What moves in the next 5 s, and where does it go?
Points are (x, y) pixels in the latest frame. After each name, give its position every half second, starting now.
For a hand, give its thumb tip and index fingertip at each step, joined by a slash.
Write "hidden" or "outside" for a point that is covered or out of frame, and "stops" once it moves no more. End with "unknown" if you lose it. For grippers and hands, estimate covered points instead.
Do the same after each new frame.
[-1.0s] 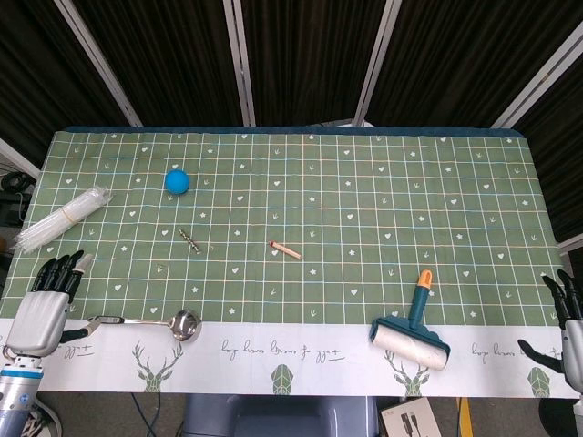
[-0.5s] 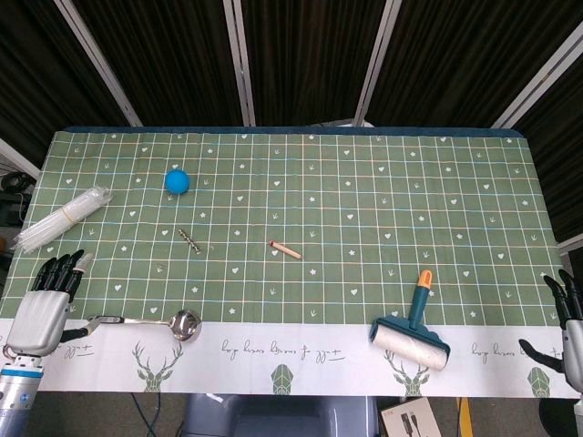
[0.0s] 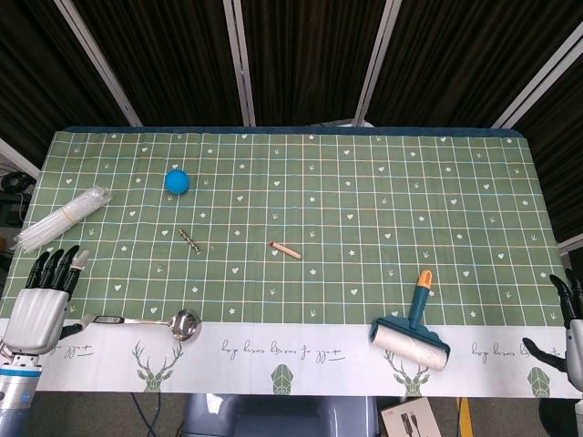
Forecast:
small metal bit: (189, 241) (189, 241) (189, 241) (189, 241) (189, 241) (189, 241) (189, 241) (187, 243) (182, 229) hidden (152, 238)
left robot hand: (92, 316)/(87, 251) (104, 272)/(110, 220) (114, 236)/(119, 204) (139, 234)/(148, 209) (167, 238)/(176, 218) (181, 236)/(186, 223) (187, 239)/(189, 229) (183, 240)/(185, 233) (180, 228)/(183, 221) (163, 231)/(168, 226) (149, 239)/(156, 236)

